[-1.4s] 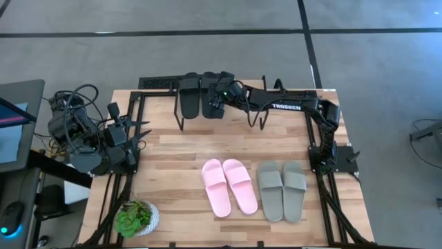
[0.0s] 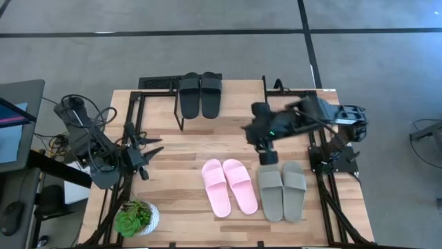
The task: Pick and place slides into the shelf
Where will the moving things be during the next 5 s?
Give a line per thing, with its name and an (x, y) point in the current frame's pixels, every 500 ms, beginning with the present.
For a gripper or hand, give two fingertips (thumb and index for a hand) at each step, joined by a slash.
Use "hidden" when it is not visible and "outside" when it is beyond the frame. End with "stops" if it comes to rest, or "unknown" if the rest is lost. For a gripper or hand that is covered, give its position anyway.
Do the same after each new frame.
robot's left gripper: (163, 141)/(165, 147) (174, 151)/(175, 157) (178, 151)/(179, 157) (192, 162)/(192, 168) (208, 174)/(208, 179) (220, 182)/(220, 187) (221, 180)/(221, 186) (219, 179)/(218, 188) (217, 177)/(216, 186) stops
robot's right gripper: (248, 143)/(247, 136) (263, 167)/(262, 160) (257, 188)/(256, 182) (252, 187)/(252, 181) (252, 185)/(252, 179) stops

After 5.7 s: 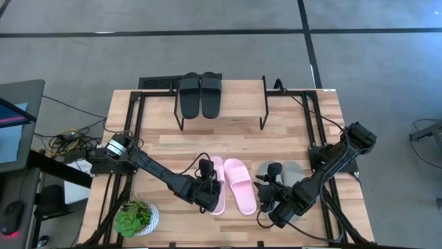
pink slide: (215, 185) (215, 176) (221, 159) (239, 126) (242, 98) (241, 91) (239, 91) (237, 93) (236, 94) (233, 93) (231, 93)
human hand: outside outside outside outside outside outside (227, 246)/(222, 239) (226, 245)/(221, 238) (223, 245)/(218, 237) (218, 246)/(213, 238) (216, 247)/(211, 239)
robot's left gripper: (216, 171)/(215, 178) (215, 168)/(215, 168) (223, 150)/(223, 150) (241, 115)/(241, 115) (243, 81)/(243, 81) (243, 79)/(243, 79) (238, 78)/(238, 78) (234, 82)/(234, 82) (233, 83)/(233, 83) (227, 82)/(227, 82) (225, 83)/(225, 83)

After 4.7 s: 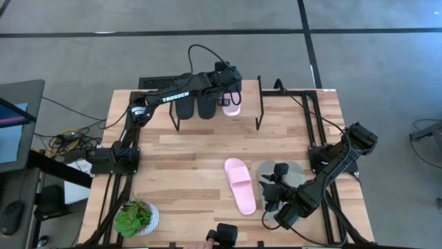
pink slide: (232, 92) (231, 93) (230, 94) (229, 95) (226, 96) stops
human hand: (216, 246)/(211, 239) (216, 247)/(211, 239) (217, 247)/(211, 240) (216, 248)/(211, 243) (214, 248)/(209, 243) (213, 248)/(208, 243) (211, 248)/(206, 244) (208, 248)/(204, 245) outside outside outside
robot's left gripper: (225, 82)/(225, 82) (225, 84)/(225, 84) (226, 83)/(226, 86) (226, 86)/(226, 87) (223, 86)/(223, 87) (224, 85)/(224, 89) (223, 82)/(223, 89) (222, 79)/(222, 88) (215, 74)/(216, 84) (182, 70)/(186, 83) (157, 95)/(160, 108)
robot's right gripper: (260, 181)/(261, 176) (260, 181)/(261, 176) (260, 181)/(261, 176) (260, 181)/(261, 176) (260, 181)/(261, 176) (260, 181)/(261, 176) (260, 181)/(261, 176) (260, 181)/(261, 176) (259, 182)/(261, 176) (249, 186)/(249, 181) (240, 183)/(239, 178)

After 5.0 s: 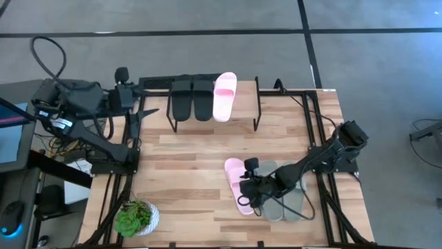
pink slide: (240, 186) (240, 183) (239, 177) (239, 166) (244, 146) (248, 127) (252, 110) (249, 107) (247, 103) stops
robot's left gripper: (157, 95)/(160, 108) (155, 96)/(157, 110) (156, 98)/(160, 111) (150, 99)/(154, 110) stops
robot's right gripper: (240, 183)/(239, 178) (238, 177)/(237, 172) (237, 170)/(237, 169) (237, 160)/(237, 160) (246, 129)/(246, 129) (250, 107)/(250, 107) (251, 100)/(251, 100) (246, 94)/(246, 94) (244, 91)/(244, 91) (242, 94)/(242, 94) (242, 96)/(242, 96)

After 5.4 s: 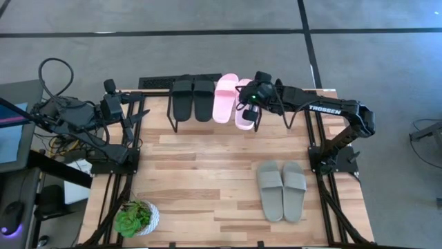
robot's right gripper: (246, 93)/(246, 93) (245, 93)/(245, 93) (245, 95)/(245, 95) (247, 90)/(247, 90) (247, 95)/(247, 95) (250, 98)/(250, 98) (254, 99)/(254, 99) (253, 102)/(253, 102) (253, 100)/(253, 100) stops

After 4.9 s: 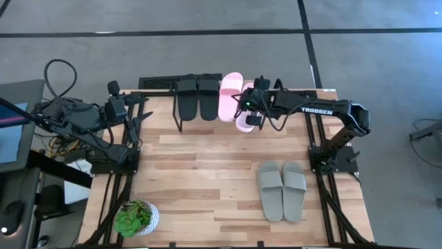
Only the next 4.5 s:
robot's right gripper: (251, 97)/(251, 97) (252, 97)/(252, 97) (252, 98)/(252, 98) (249, 96)/(249, 96) (247, 95)/(247, 95) (248, 92)/(248, 92) (249, 90)/(249, 90) (247, 92)/(247, 92) (249, 92)/(250, 89) (250, 94)/(251, 87)

